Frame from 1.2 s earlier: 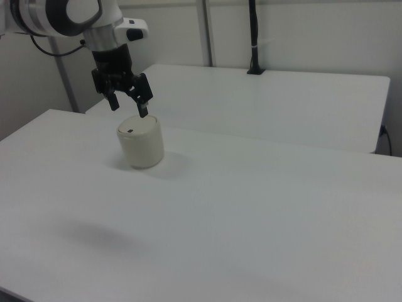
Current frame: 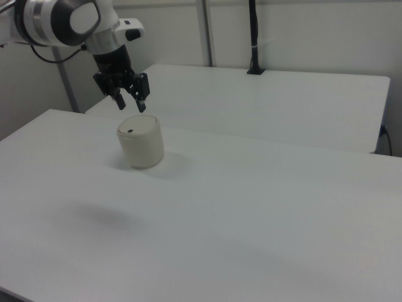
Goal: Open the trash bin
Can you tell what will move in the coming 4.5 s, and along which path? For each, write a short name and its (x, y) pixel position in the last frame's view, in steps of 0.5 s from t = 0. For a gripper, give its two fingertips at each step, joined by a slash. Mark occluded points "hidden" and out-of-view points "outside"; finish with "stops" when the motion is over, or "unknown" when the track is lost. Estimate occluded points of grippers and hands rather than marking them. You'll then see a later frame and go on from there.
small cream trash bin lid: (138, 125) (138, 125) (138, 125) (138, 125) (138, 125) (139, 118) (141, 107) stops
gripper: (144, 111)/(124, 108) (133, 99)/(133, 99) (132, 115)/(132, 114) (130, 126)/(130, 126) (134, 128)/(134, 128) (133, 128)/(132, 128) (131, 114)/(131, 114) (112, 108)/(106, 103) (105, 113)/(88, 102) (123, 112)/(99, 103)

